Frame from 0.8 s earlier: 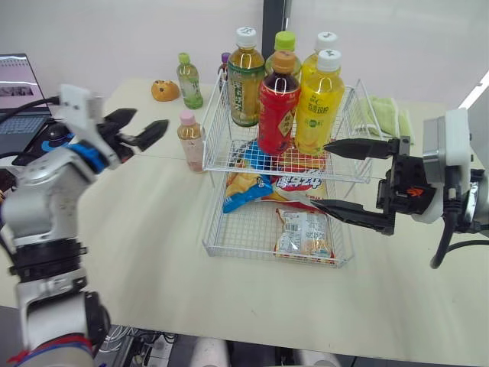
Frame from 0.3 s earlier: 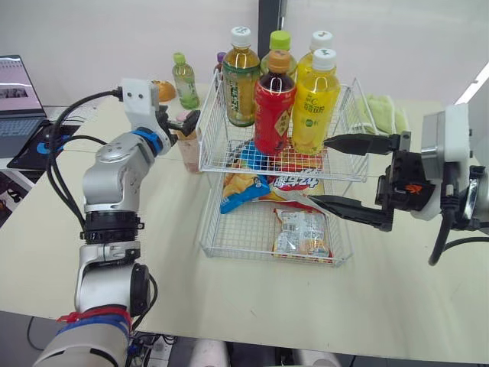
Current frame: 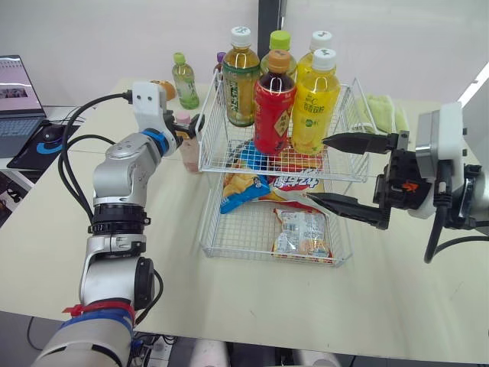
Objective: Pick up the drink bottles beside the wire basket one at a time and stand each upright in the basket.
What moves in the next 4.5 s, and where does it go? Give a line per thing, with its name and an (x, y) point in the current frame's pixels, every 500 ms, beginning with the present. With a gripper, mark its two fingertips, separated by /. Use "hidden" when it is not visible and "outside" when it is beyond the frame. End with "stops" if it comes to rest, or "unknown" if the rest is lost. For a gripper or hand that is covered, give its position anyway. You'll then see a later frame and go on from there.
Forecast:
pink-capped drink bottle: (190, 142) (190, 142) (160, 115) (181, 32) (228, 74) (232, 83) (235, 93) (236, 97) stops
left gripper: (172, 112)/(203, 114) (177, 114)/(198, 117) (151, 76)/(164, 81) outside (233, 6)/(246, 15) (212, 4)/(229, 9) (192, 1)/(211, 3) (118, 0)/(150, 13) (60, 109)/(102, 126) (79, 168)/(120, 172)
right gripper: (322, 141)/(306, 194) (320, 141)/(303, 194) (326, 138)/(309, 190) (353, 130)/(337, 184) (361, 124)/(342, 177) (366, 121)/(346, 175) (372, 118)/(351, 172) (406, 107)/(380, 159) (471, 121)/(434, 155) (468, 160)/(426, 182)

